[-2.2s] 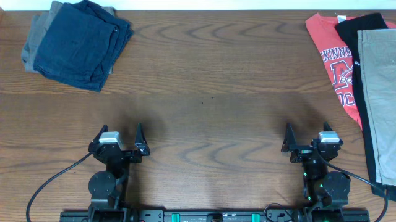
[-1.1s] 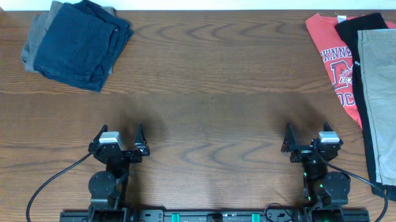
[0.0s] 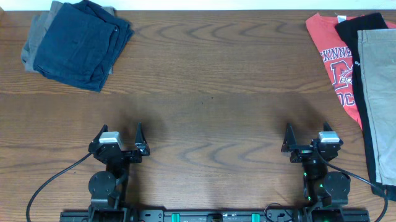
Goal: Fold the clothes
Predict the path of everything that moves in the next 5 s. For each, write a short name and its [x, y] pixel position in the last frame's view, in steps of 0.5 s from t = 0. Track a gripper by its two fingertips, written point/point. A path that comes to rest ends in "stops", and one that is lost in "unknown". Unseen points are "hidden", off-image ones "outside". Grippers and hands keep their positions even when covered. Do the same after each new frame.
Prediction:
robot's right gripper: [289, 123]/[323, 122] [289, 123]/[323, 122] [289, 123]/[323, 122] [262, 138]/[285, 126] [254, 150]/[266, 136] [253, 152]/[266, 136] [259, 146]/[278, 127] [299, 82]/[337, 82] [349, 36]/[388, 42] [357, 48]/[395, 46] [357, 67]/[389, 62]

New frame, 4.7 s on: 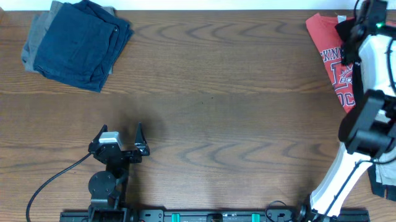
khaki shorts: [382, 105] [382, 105] [382, 105] [382, 105] [382, 105] [382, 105] [382, 105] [383, 105] [383, 105] [383, 105] [383, 96]
robot's right gripper: [355, 61]/[389, 56] [358, 65]/[391, 61] [358, 54]/[391, 52] [349, 67]/[380, 64] [349, 66]/[380, 67] [357, 48]/[388, 51] [365, 60]/[393, 64] [363, 64]/[389, 67] [372, 64]/[375, 65] [375, 62]/[375, 62] [378, 51]/[378, 51]

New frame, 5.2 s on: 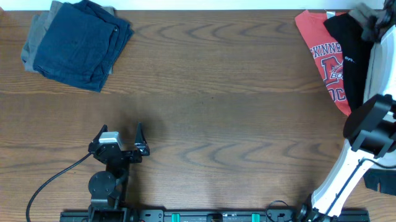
khaki shorts: [382, 90] [369, 86] [281, 78] [232, 98] [216, 110] [216, 111] [216, 111] [216, 111] [215, 111] [213, 108] [222, 102]
robot's right gripper: [383, 33]/[383, 33] [356, 27]/[356, 27] [238, 33]/[238, 33] [177, 91]/[177, 91] [163, 118]/[187, 104] [255, 93]/[286, 93] [273, 106]/[304, 109] [273, 114]/[302, 122] [269, 128]/[289, 134] [278, 121]/[283, 123] [295, 98]/[298, 99]

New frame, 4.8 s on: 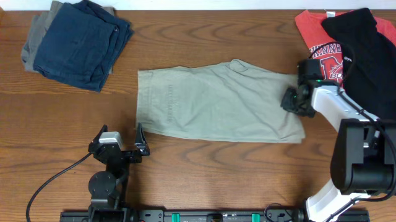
khaki shorts: [220, 103] [225, 101] [228, 100] [228, 100] [228, 100] [228, 100] [228, 100] [228, 100] [228, 100] [228, 100] [220, 103]
robot's left gripper: [108, 126]/[140, 124] [108, 126]/[140, 124] [108, 126]/[140, 124] [108, 126]/[140, 124] [108, 126]/[139, 124] [141, 127]/[164, 134] [132, 121]/[161, 124] [131, 99]/[159, 96] [135, 112]/[160, 107] [142, 112]/[161, 108] [152, 116]/[153, 116]
robot's right gripper: [290, 106]/[294, 107] [286, 92]/[310, 99] [324, 72]/[353, 85] [335, 75]/[364, 91] stops

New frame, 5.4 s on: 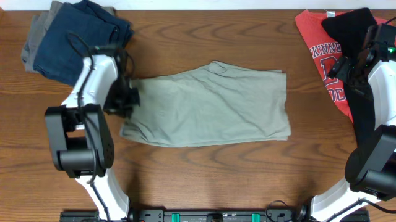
khaki shorts: [209, 106] [179, 106] [190, 109] [193, 111] [198, 112] [207, 113] stops
robot's left gripper: [128, 116]/[128, 116] [126, 80]/[127, 80] [166, 88]/[166, 88] [192, 101]/[193, 102] [210, 107]/[211, 107] [221, 108]/[222, 108] [220, 111]/[224, 112] [187, 108]/[208, 111] [141, 102]/[168, 97] [158, 118]/[180, 113] [164, 126]/[181, 122]

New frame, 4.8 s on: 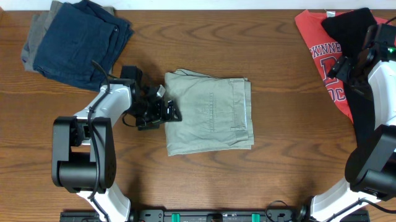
khaki shorts: [209, 113] [210, 113] [193, 93] [161, 67] [126, 49] [101, 43] [88, 45] [87, 47] [84, 47] stops
robot's left gripper: [161, 125]/[181, 119] [177, 126]/[188, 125] [169, 121]/[170, 121] [126, 58]/[127, 58] [86, 30]/[87, 30] [59, 33]/[59, 32] [51, 41]/[51, 41] [33, 52]/[43, 39] [41, 72]/[60, 49] [72, 96]/[89, 78] [84, 82]/[87, 79]

